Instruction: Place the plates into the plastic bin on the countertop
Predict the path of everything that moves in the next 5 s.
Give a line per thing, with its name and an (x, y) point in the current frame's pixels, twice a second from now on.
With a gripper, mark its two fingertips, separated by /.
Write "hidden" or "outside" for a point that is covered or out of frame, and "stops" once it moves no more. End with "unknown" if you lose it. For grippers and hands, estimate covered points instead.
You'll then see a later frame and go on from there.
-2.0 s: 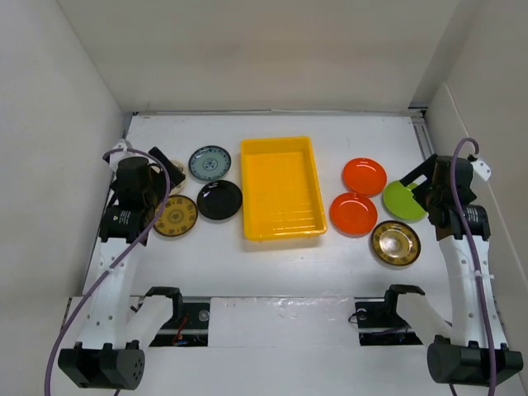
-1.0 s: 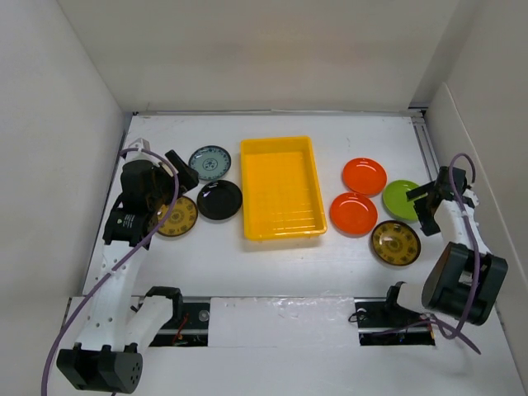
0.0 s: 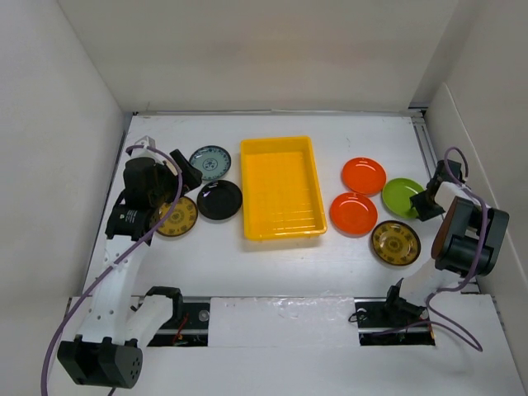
green plate: (403, 198) (403, 182) (375, 155) (293, 161) (276, 172) stops
yellow patterned plate: (175, 215) (175, 215) (175, 215) (175, 215) (175, 215) (175, 215) (175, 215) (175, 215) (176, 209) (193, 190) (258, 165)
robot's left gripper: (173, 185)/(200, 172) (173, 185)/(199, 172) (170, 186)/(196, 171) (160, 193)/(185, 174) (159, 221)/(178, 197) (168, 245)/(180, 216) (172, 246)/(176, 226) (173, 237)/(175, 228) (174, 234)/(174, 233) (160, 192)/(160, 191) (248, 165)/(249, 164)
robot's right gripper: (415, 208)/(420, 217) (420, 198)/(420, 198) (407, 174)/(407, 174) (311, 166)/(311, 166) (285, 163)/(303, 171) (267, 150)/(288, 156) (282, 160)/(301, 163) (294, 159)/(313, 162) (303, 157)/(322, 160) (304, 158)/(323, 161) (327, 150)/(347, 156)

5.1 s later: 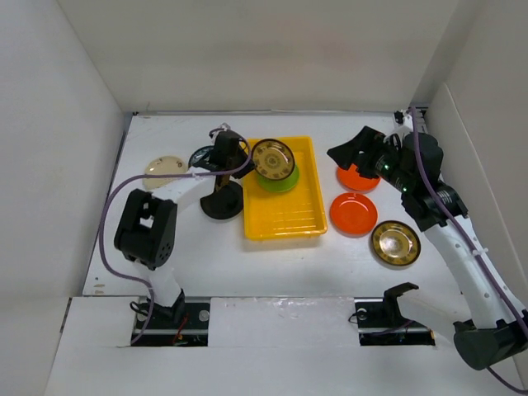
yellow patterned plate: (273, 159) (276, 172) (276, 172) (276, 172) (276, 172) (276, 172) (276, 172) (276, 172) (276, 172) hidden hidden
cream plate: (165, 173) (165, 173) hidden (165, 173) (166, 172) (168, 155) (257, 134) (274, 168) stops
orange plate: (359, 172) (359, 172) (359, 172) (359, 172) (359, 172) (359, 172) (359, 172) (359, 172) (358, 172) (357, 172) (342, 146)
robot's left gripper: (254, 165)/(255, 165) (249, 166)/(270, 152) (179, 179)/(192, 155) (159, 205)/(166, 181) (160, 192)/(161, 187) (156, 175)/(157, 174) (244, 146)/(244, 146) (256, 170)/(261, 167) (250, 159)/(274, 147) (215, 150)/(238, 134) (198, 187)/(219, 167)
robot's right gripper: (329, 150)/(350, 156) (332, 151)/(352, 157) (330, 159)/(351, 166) (330, 160)/(350, 168) (331, 160)/(351, 168) (336, 158)/(356, 167) (384, 156)/(399, 175) (391, 161)/(404, 182) (375, 169)/(385, 185) (373, 178)/(376, 183) (372, 164)/(372, 164)

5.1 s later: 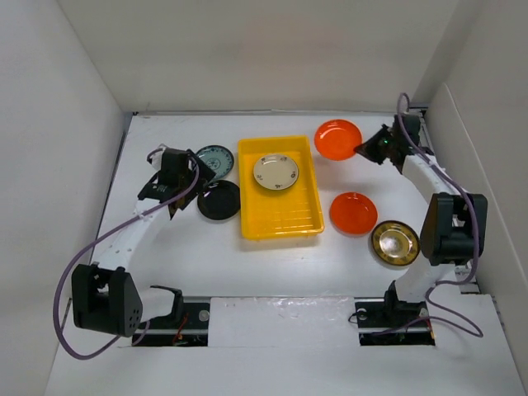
orange plate: (338, 139) (281, 158) (277, 169) stops
black plate: (219, 200) (219, 200) (219, 200) (219, 199) (226, 180) (249, 159) (271, 168) (278, 167) stops
blue patterned plate: (213, 163) (213, 163) (213, 163) (213, 162) (213, 161) (213, 161) hidden hidden (213, 161) (210, 161) (215, 151)
robot's left gripper: (192, 194)/(212, 173) (187, 220)/(207, 200) (195, 218)/(210, 203) (203, 209)/(204, 208) (195, 186)/(195, 185) (234, 167)/(235, 166) (253, 164)/(256, 162) (216, 163)/(237, 146) (187, 186)/(201, 165) (197, 172)/(200, 169) (188, 158)/(189, 157)
robot's right gripper: (356, 150)/(356, 150) (301, 161)/(301, 161) (288, 151)/(305, 160) (299, 136)/(318, 143) (325, 130)/(344, 140) (354, 168)/(372, 182) (358, 170)/(375, 184) (359, 175)/(378, 188) (350, 179)/(367, 189) (351, 185)/(366, 192) (354, 188)/(370, 197)

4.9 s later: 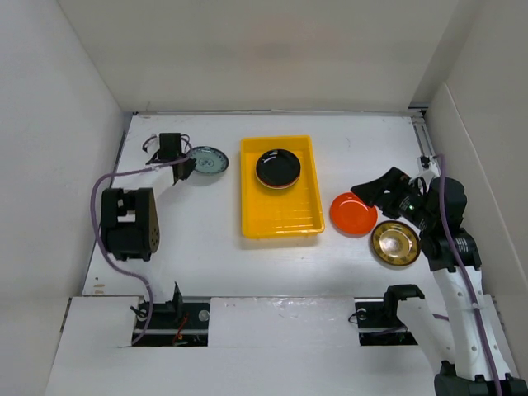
blue patterned plate: (207, 160) (249, 141) (275, 164) stops
orange plate: (353, 213) (353, 213) (353, 213) (353, 213) (353, 213) (353, 213) (353, 212) (349, 202) (341, 194) (340, 189) (343, 178)
robot's left gripper: (192, 167)/(193, 166) (247, 154)/(248, 153) (257, 167)/(260, 166) (259, 160)/(283, 149) (242, 169)/(267, 159) (240, 172)/(265, 162) (238, 171)/(263, 161) (231, 167)/(256, 155) (230, 166)/(254, 155) (226, 165)/(251, 154) (222, 165)/(248, 153)
robot's right gripper: (353, 187)/(369, 196) (355, 191)/(372, 200) (359, 192)/(378, 202) (360, 200)/(378, 216) (361, 218)/(371, 238) (349, 218)/(357, 238) (349, 215)/(356, 235) (352, 213)/(356, 223) (354, 211)/(355, 213) (353, 206)/(353, 206) (361, 191)/(361, 191)

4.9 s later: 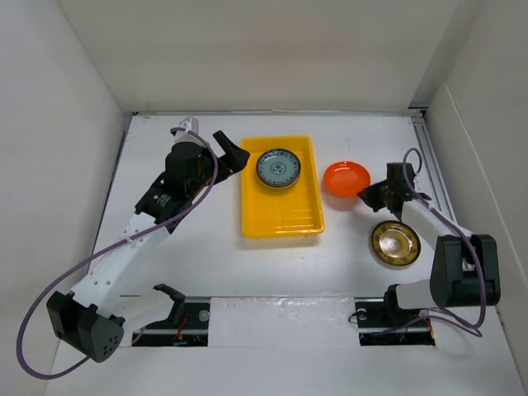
orange plate: (346, 179) (317, 172) (287, 164) (279, 166) stops
yellow patterned plate: (396, 243) (396, 243) (396, 243) (396, 243) (396, 243) (396, 243) (396, 243) (398, 240) (380, 201) (324, 158) (277, 154)
robot's left gripper: (222, 165)/(248, 153) (220, 171)/(245, 158) (223, 173)/(248, 163) (228, 182)/(253, 174) (285, 197)/(310, 199) (364, 212)/(388, 219) (371, 227)/(392, 233) (378, 234)/(378, 234) (369, 185)/(370, 185) (269, 139)/(269, 138) (256, 154)/(257, 154)
robot's right gripper: (360, 194)/(360, 194) (322, 152)/(322, 152) (303, 168)/(303, 169) (303, 156)/(320, 172) (383, 160)/(399, 181) (437, 181)/(451, 196) (419, 190)/(434, 202) (421, 191)/(435, 202) (415, 191)/(430, 203) (408, 190)/(424, 202) (402, 187)/(417, 198)

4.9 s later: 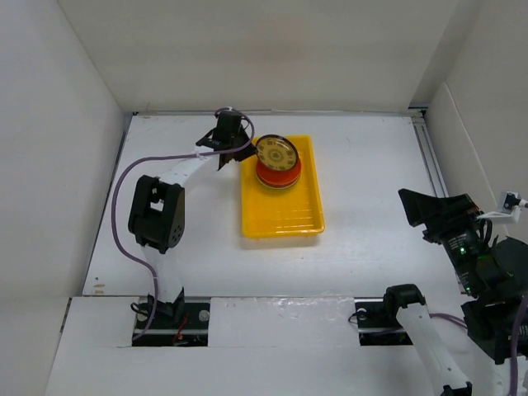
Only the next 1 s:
yellow patterned plate: (277, 153) (278, 159) (279, 165)
robot's left gripper: (255, 151)/(256, 150) (245, 153)/(269, 140) (180, 143)/(209, 124)
robot's right gripper: (403, 187)/(418, 198) (401, 185)/(416, 197) (406, 177)/(428, 189)

